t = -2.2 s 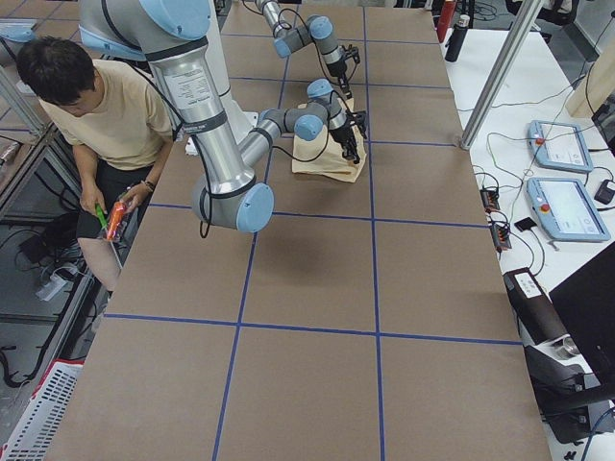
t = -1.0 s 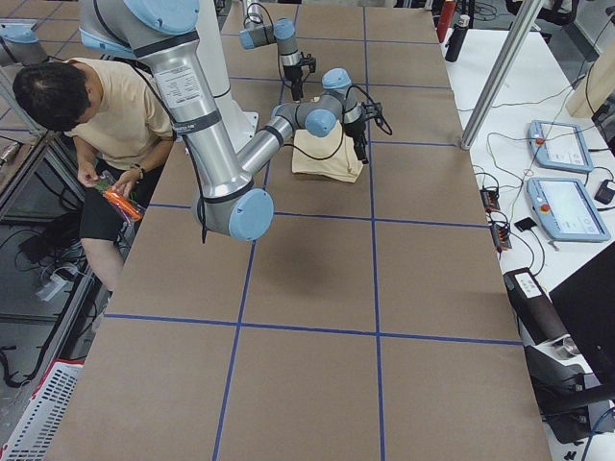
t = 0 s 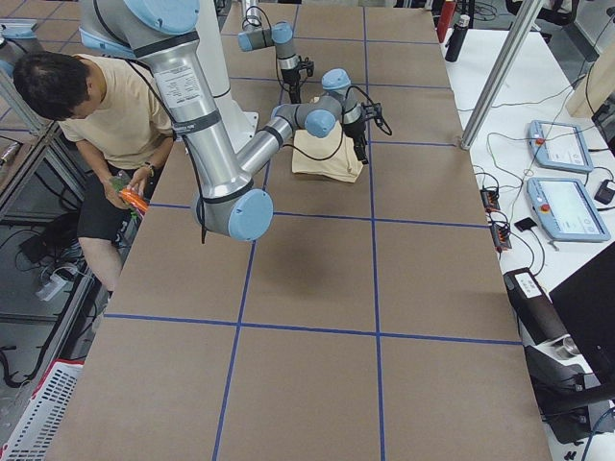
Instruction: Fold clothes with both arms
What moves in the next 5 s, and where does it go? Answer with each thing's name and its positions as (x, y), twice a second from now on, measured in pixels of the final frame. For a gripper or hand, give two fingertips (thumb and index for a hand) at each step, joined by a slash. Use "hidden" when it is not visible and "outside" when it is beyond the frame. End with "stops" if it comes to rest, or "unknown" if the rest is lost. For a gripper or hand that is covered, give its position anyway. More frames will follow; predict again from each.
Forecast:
pale yellow shirt: (328, 144) (328, 144) (328, 144) (328, 144) (335, 139) (352, 128) (366, 121) (372, 123) stops
orange hand tool: (134, 200) (134, 199) (131, 198) (128, 197) (126, 195) (125, 191) stops
clear plastic bag: (131, 197) (131, 196) (129, 196) (128, 195) (126, 193) (125, 190) stops
hand on the left: (122, 198)/(126, 207) (106, 185)/(109, 193) (102, 180)/(102, 189) (99, 175)/(96, 186) (96, 173)/(91, 183) (94, 174)/(90, 181) (93, 174)/(89, 179) (93, 173)/(89, 178) (92, 171)/(87, 177) stops
hand on the right: (129, 186)/(139, 195) (128, 186)/(138, 195) (124, 185)/(135, 193) (120, 183)/(131, 191) (116, 181)/(128, 189) (115, 178)/(126, 185) (113, 175)/(125, 182) (112, 174)/(123, 182) (108, 174)/(119, 182) (105, 174)/(115, 183) (101, 172)/(112, 182)
robot's left gripper: (299, 105)/(298, 112) (301, 106)/(300, 112) (302, 109)/(301, 114) (302, 112)/(302, 113) (318, 104)/(318, 104) (365, 89)/(365, 89) (409, 102)/(409, 102) (418, 92)/(416, 100) (410, 77)/(406, 89) (406, 74)/(402, 87) (406, 74)/(402, 86)
robot's right gripper: (365, 146)/(366, 164) (365, 147)/(366, 164) (365, 147)/(366, 164) (365, 147)/(366, 164) (365, 147)/(366, 164) (364, 147)/(365, 164) (363, 147)/(364, 164) (361, 144)/(362, 161) (352, 124)/(349, 140) (347, 122)/(342, 137) (348, 133)/(345, 141)

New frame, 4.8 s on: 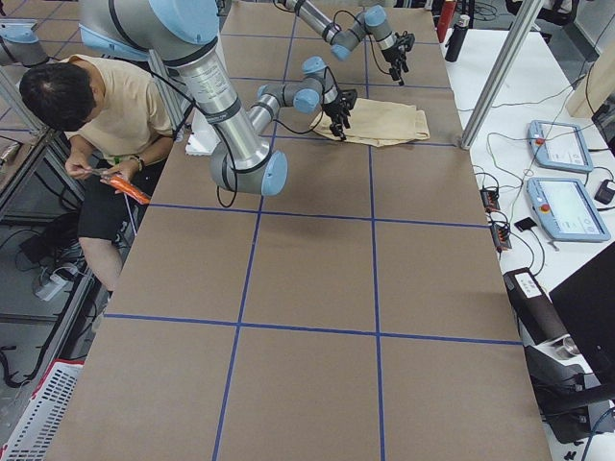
pale yellow shirt: (372, 123) (372, 123) (372, 123) (369, 124) (365, 126) (360, 129) (356, 133) (352, 136) stops
robot's right gripper: (348, 129)/(344, 140) (345, 133)/(343, 141) (341, 134)/(339, 141) (338, 139)/(338, 139) (326, 150)/(326, 150) (323, 149)/(322, 153) (327, 132)/(325, 146) (311, 134)/(311, 146) (305, 140)/(306, 150) (303, 146)/(305, 155) (303, 152)/(306, 161)

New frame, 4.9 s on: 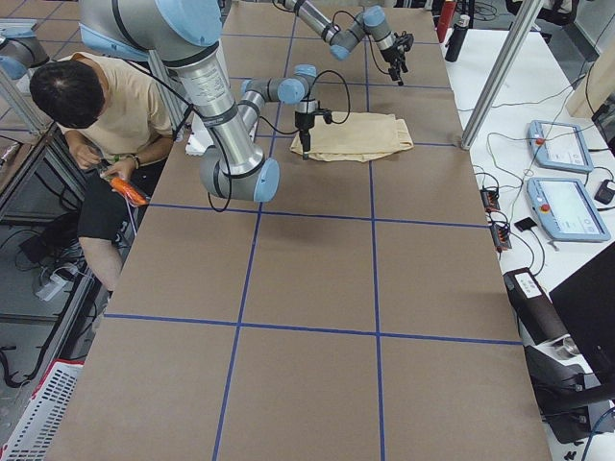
orange hand tool: (128, 191) (130, 194) (132, 197) (131, 197) (129, 195) (127, 193) (120, 190) (114, 186) (112, 184) (102, 181) (70, 177)
hand on the left: (99, 160)/(93, 166) (94, 158)/(89, 164) (89, 156)/(85, 162) (89, 159)/(85, 165) (94, 165)/(90, 171) (99, 171)/(94, 178) (93, 170)/(87, 177) (86, 167)/(79, 175) (84, 162)/(78, 169) (75, 160)/(70, 165) (50, 164)/(44, 169)
hand on the right: (102, 175)/(115, 182) (104, 178)/(117, 185) (106, 181)/(118, 187) (106, 181)/(118, 187) (105, 179)/(116, 186) (104, 176)/(115, 185) (111, 180)/(122, 187) (118, 183)/(128, 190) (116, 183)/(127, 191) (117, 187)/(128, 194) (126, 198)/(137, 205)
robot's left gripper: (405, 74)/(401, 87) (405, 75)/(401, 87) (405, 75)/(400, 87) (404, 76)/(400, 88) (404, 76)/(400, 88) (404, 76)/(400, 88) (403, 76)/(399, 88) (401, 77)/(396, 88) (374, 80)/(370, 87) (333, 97)/(331, 104) (310, 105)/(309, 113)
robot's right gripper: (303, 151)/(305, 160) (302, 163)/(306, 172) (306, 155)/(310, 165) (334, 141)/(337, 153) (346, 150)/(349, 162) (348, 156)/(351, 166) (356, 162)/(360, 172) (370, 169)/(375, 179) (355, 146)/(358, 160) (332, 138)/(331, 154) (324, 142)/(324, 160)

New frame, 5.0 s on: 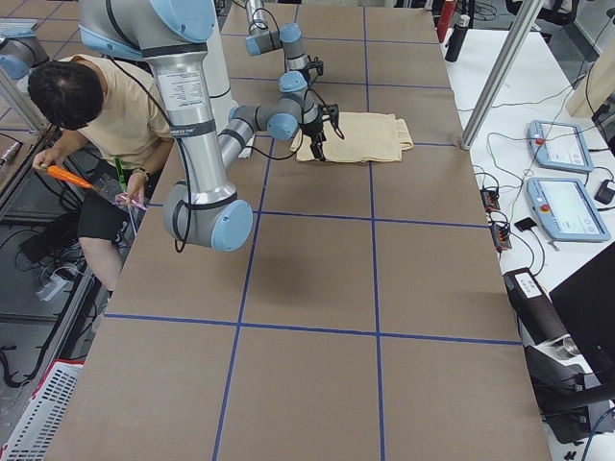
orange hand tool: (68, 177) (81, 177) (94, 177) (99, 174) (98, 171) (100, 170) (117, 180) (120, 184) (124, 188) (123, 196) (119, 206)
clear plastic bag: (114, 190) (107, 193) (100, 196) (93, 194) (87, 190) (88, 192) (98, 204) (102, 206) (106, 209) (95, 239) (73, 290)
hand on the left: (48, 164)/(42, 169) (63, 165)/(59, 170) (79, 166)/(75, 171) (89, 165)/(86, 173) (95, 163)/(91, 175) (97, 162)/(92, 174) (97, 164)/(101, 178) (92, 175)/(93, 186) (88, 186)/(85, 195) (79, 219)/(74, 228) (66, 269)/(60, 279)
hand on the right: (127, 199)/(137, 206) (116, 187)/(122, 198) (106, 176)/(108, 191) (100, 169)/(100, 185) (99, 166)/(99, 179) (100, 166)/(97, 178) (111, 174)/(98, 186) (115, 179)/(104, 194) (118, 184)/(110, 202) (118, 193)/(114, 210) (116, 205)/(118, 217)
robot's left gripper: (310, 105)/(308, 113) (308, 111)/(307, 116) (308, 111)/(306, 117) stops
robot's right gripper: (324, 142)/(324, 160) (323, 143)/(323, 161) (323, 143)/(322, 161) (323, 143)/(322, 161) (323, 143)/(322, 161) (317, 140)/(314, 158) (306, 137)/(299, 153) (305, 144)/(299, 157) (302, 147)/(297, 156) (300, 150)/(300, 151) (301, 150)/(300, 151)

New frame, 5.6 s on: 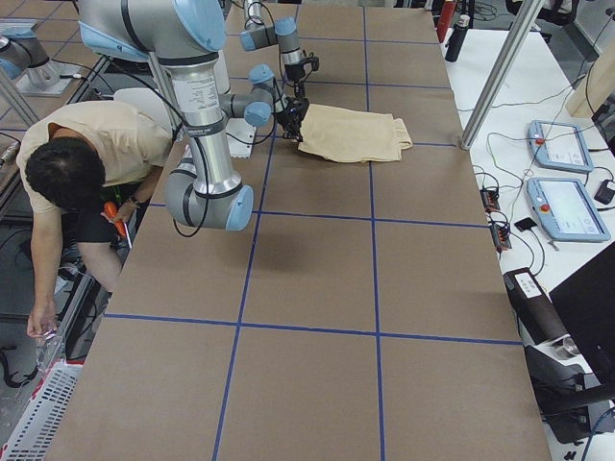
pale yellow shirt: (353, 134) (339, 135) (325, 137) (327, 137) (332, 137) (335, 138) stops
orange hand tool: (114, 217) (113, 213) (111, 209) (105, 193) (99, 175) (96, 168) (95, 169) (94, 169) (90, 167) (85, 164) (85, 163)
green-handled screwdriver: (123, 215) (124, 210) (125, 205) stops
hand on the left: (52, 327)/(43, 338) (71, 267)/(68, 278) (90, 207)/(93, 218) (93, 184)/(96, 195) (92, 170)/(94, 181) (91, 165)/(93, 176) (90, 166)/(93, 176) (88, 166)/(93, 177) (85, 170)/(92, 183) (82, 175)/(91, 189) (74, 161)/(76, 170)
hand on the right: (114, 218)/(122, 226) (111, 212)/(118, 221) (107, 207)/(113, 216) (102, 190)/(105, 199) (95, 171)/(96, 179) (94, 165)/(93, 172) (96, 167)/(94, 173) (98, 168)/(94, 174) (91, 165)/(88, 172) (83, 161)/(82, 171) (85, 169)/(92, 175)
robot's left gripper: (304, 109)/(303, 109) (280, 97)/(280, 97) (281, 101)/(281, 101) (308, 102)/(308, 103) (328, 96)/(328, 96) (343, 99)/(344, 99) (348, 105)/(348, 105) (350, 103)/(350, 106) (353, 88)/(350, 97) stops
robot's right gripper: (300, 140)/(300, 141) (269, 123)/(269, 124) (283, 127)/(283, 128) (314, 128)/(314, 128) (331, 125)/(331, 125) (348, 133)/(347, 134) (354, 139)/(354, 139) (357, 133)/(355, 138) (352, 120)/(348, 135) (340, 133)/(338, 143) (360, 135)/(359, 140)

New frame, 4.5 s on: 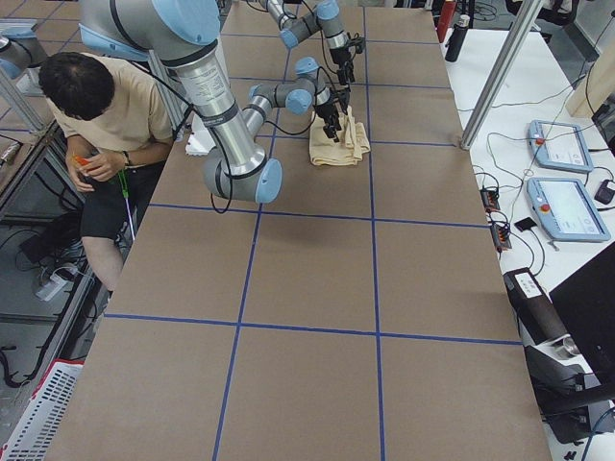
orange hand tool: (85, 164) (85, 163) (85, 164) (86, 165) (88, 165) (90, 165) (95, 168) (100, 171) (106, 173) (99, 180) (91, 190)
hand on the left: (82, 175)/(91, 189) (75, 162)/(76, 171) (74, 162)/(76, 170) (74, 164)/(77, 172) (72, 166)/(74, 173) (70, 167)/(71, 174) outside outside outside outside (93, 178)/(86, 185)
hand on the right: (83, 161)/(82, 171) (85, 168)/(92, 174) (86, 169)/(94, 175) (87, 169)/(95, 175) (91, 169)/(98, 175) (94, 168)/(100, 176) (97, 167)/(98, 176) (101, 167)/(98, 176) (106, 168)/(101, 177) (102, 175)/(98, 187) (96, 184)/(94, 198)
robot's left gripper: (353, 84)/(348, 94) (353, 84)/(348, 94) (352, 84)/(348, 94) (351, 78)/(346, 87) (353, 46)/(346, 57) outside/(357, 11) outside outside outside stops
robot's right gripper: (340, 133)/(338, 143) (360, 135)/(359, 140) (393, 133)/(392, 138) (392, 124)/(392, 139) (378, 154)/(383, 173) (357, 227)/(369, 252) (309, 289)/(315, 322) (309, 299)/(315, 331) stops

